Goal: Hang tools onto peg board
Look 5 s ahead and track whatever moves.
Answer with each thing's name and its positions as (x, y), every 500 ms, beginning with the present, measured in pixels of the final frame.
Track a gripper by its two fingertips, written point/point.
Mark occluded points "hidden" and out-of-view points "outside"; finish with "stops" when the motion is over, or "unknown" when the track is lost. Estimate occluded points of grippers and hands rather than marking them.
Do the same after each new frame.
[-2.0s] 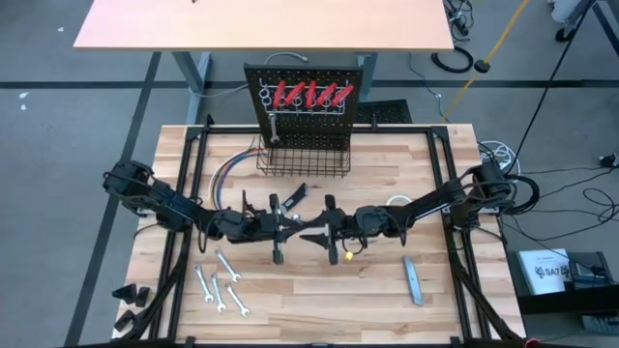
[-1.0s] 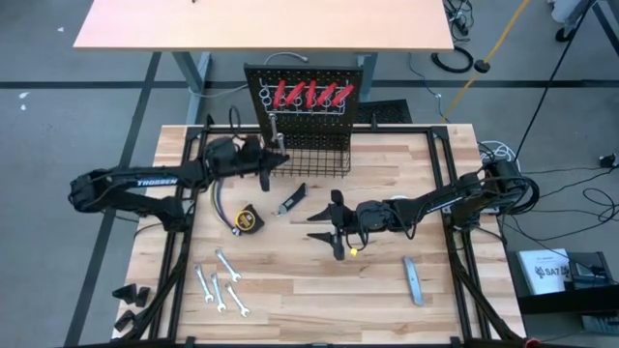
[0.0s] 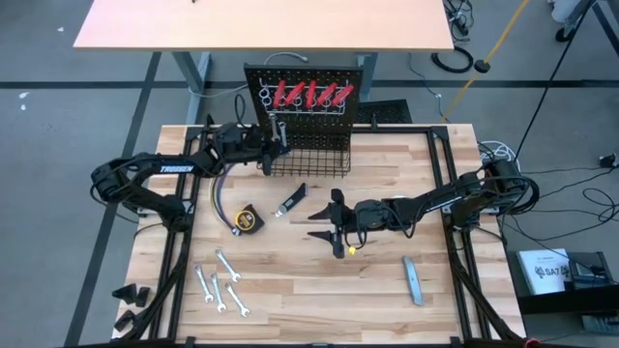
robot's left gripper: (291, 149)/(291, 150) (291, 145)/(291, 145) (291, 148)/(291, 148) (291, 147)/(291, 148) (288, 144)/(288, 144) (285, 146)/(287, 148) (284, 162)/(286, 165) (278, 168)/(276, 173) (263, 212)/(262, 220) (249, 271)/(245, 280) (225, 260)/(224, 269)
robot's right gripper: (307, 232)/(308, 219) (307, 232)/(308, 219) (307, 232)/(308, 219) (307, 232)/(308, 219) (307, 232)/(308, 219) (308, 231)/(308, 218) (308, 231)/(309, 218) (309, 232)/(310, 219) (304, 235)/(306, 223) (293, 248)/(293, 237) (290, 264)/(288, 252)

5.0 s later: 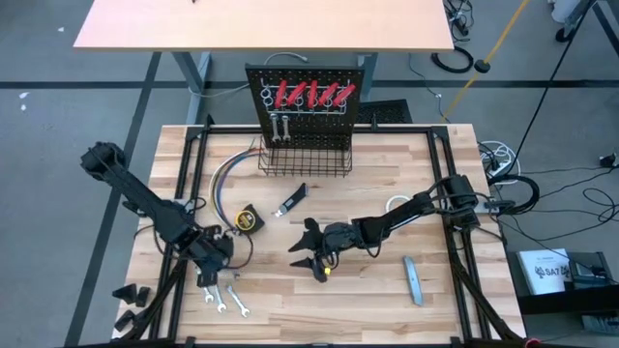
silver wrench: (228, 266) (228, 266) (234, 267) (240, 268) (244, 269) (248, 270) (242, 269) (244, 270) (246, 270) (250, 272) (259, 274)
robot's left gripper: (225, 260)/(224, 269) (226, 256)/(224, 265) (227, 256)/(225, 263) (246, 271)/(246, 271) (247, 272)/(247, 272) (246, 272)/(246, 272) (258, 276)/(258, 276) (247, 267)/(247, 267) (276, 272)/(276, 272) (238, 272)/(238, 272) (235, 268)/(235, 268)

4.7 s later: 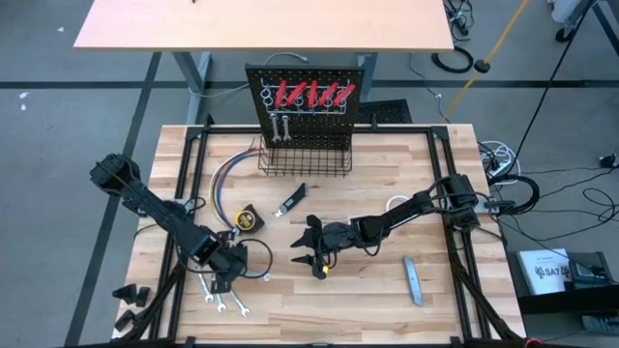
silver wrench: (252, 274) (263, 275) (273, 276) (284, 275) (296, 265) (298, 258) (300, 256) (308, 249) (314, 231) (310, 210) (311, 208)
robot's left gripper: (234, 269)/(234, 269) (235, 268)/(235, 268) (239, 273)/(239, 273) (269, 275)/(269, 275) (280, 261)/(280, 261) (281, 258)/(281, 258) (285, 257)/(285, 258) (285, 247)/(285, 253) (282, 228)/(281, 234) (295, 218)/(295, 224) (316, 217)/(318, 229)
robot's right gripper: (291, 259)/(290, 247) (291, 259)/(290, 247) (291, 259)/(290, 247) (296, 271)/(296, 259) (304, 262)/(305, 250) (308, 262)/(308, 252) (310, 257)/(310, 256) (313, 246)/(313, 244) (321, 232)/(321, 230) (316, 214)/(317, 212) (317, 216)/(317, 214)

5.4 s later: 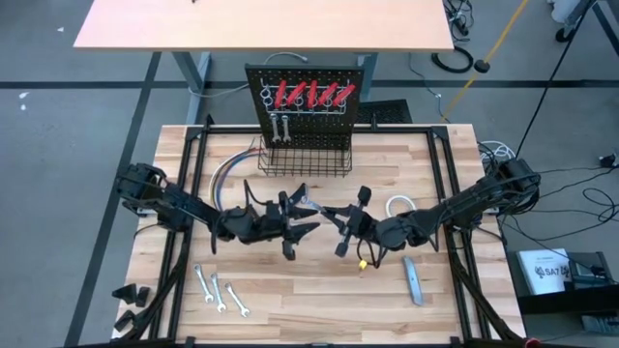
silver wrench: (315, 206) (315, 202) (311, 198) (310, 196) (309, 197) (303, 193) (298, 189) (301, 193) (304, 198) (306, 202) (306, 204)
robot's left gripper: (318, 211)/(320, 223) (319, 198)/(321, 208) (319, 193)/(322, 202) (320, 198)/(321, 199) (320, 197)/(320, 198) (306, 193)/(306, 194) (302, 197)/(302, 197) (309, 213)/(309, 214) (311, 209)/(311, 209) (313, 206)/(312, 209) (313, 209)/(312, 214)
robot's right gripper: (322, 210)/(323, 208) (322, 209)/(323, 207) (317, 207)/(318, 205) (317, 203)/(319, 201) (316, 213)/(321, 203) (323, 222)/(328, 207) (312, 222)/(316, 208) (307, 228)/(311, 214) (308, 221)/(310, 212) stops

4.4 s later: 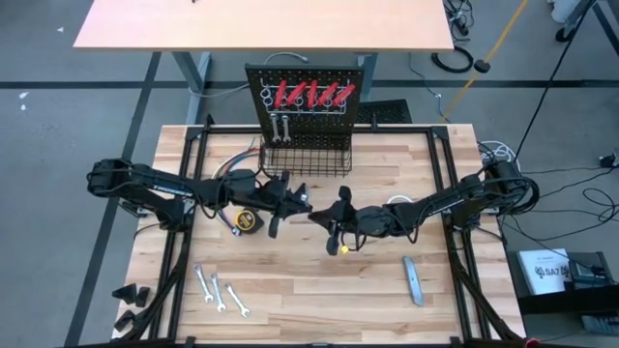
silver wrench: (306, 202) (306, 203) (307, 205) (304, 186) (301, 167) (299, 148) (299, 141) (299, 139) (297, 134) stops
robot's left gripper: (312, 207)/(312, 209) (313, 208)/(312, 213) (312, 214)/(312, 214) (312, 211)/(312, 211) (308, 181)/(308, 182) (301, 154)/(301, 155) (301, 148)/(302, 148) (302, 145)/(302, 146) (299, 141)/(300, 141) stops
robot's right gripper: (309, 216)/(309, 215) (308, 215)/(308, 215) (308, 216)/(308, 216) (309, 223)/(313, 209) (318, 222)/(323, 206) stops

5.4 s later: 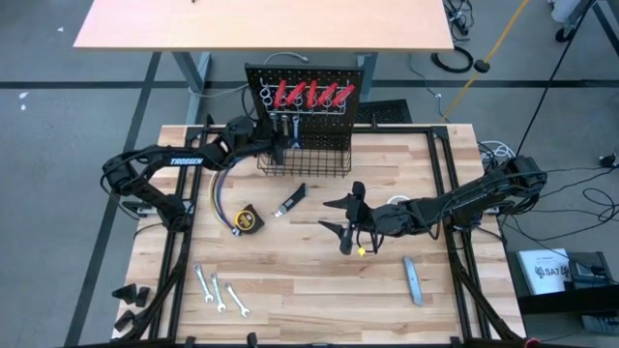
silver wrench: (237, 300) (237, 300) (237, 300) (237, 300) (237, 300) (237, 300) (237, 300) (238, 300) (244, 300) (264, 296) (286, 290)
robot's left gripper: (296, 139)/(297, 140) (295, 148)/(297, 151) (300, 172)/(301, 175) (284, 180)/(286, 186) (258, 238)/(256, 245) (235, 282)/(233, 290) (232, 287)/(231, 292) (226, 285)/(226, 286) (227, 285)/(227, 286) (250, 276)/(250, 277) (260, 270)/(260, 271)
robot's right gripper: (319, 220)/(323, 204) (319, 221)/(323, 205) (319, 221)/(324, 205) (320, 223)/(324, 208) (302, 247)/(304, 232) (299, 250)/(299, 235) (299, 248)/(299, 232) (299, 250)/(299, 234) (299, 249)/(299, 234) (293, 267)/(294, 253) (281, 270)/(283, 256)

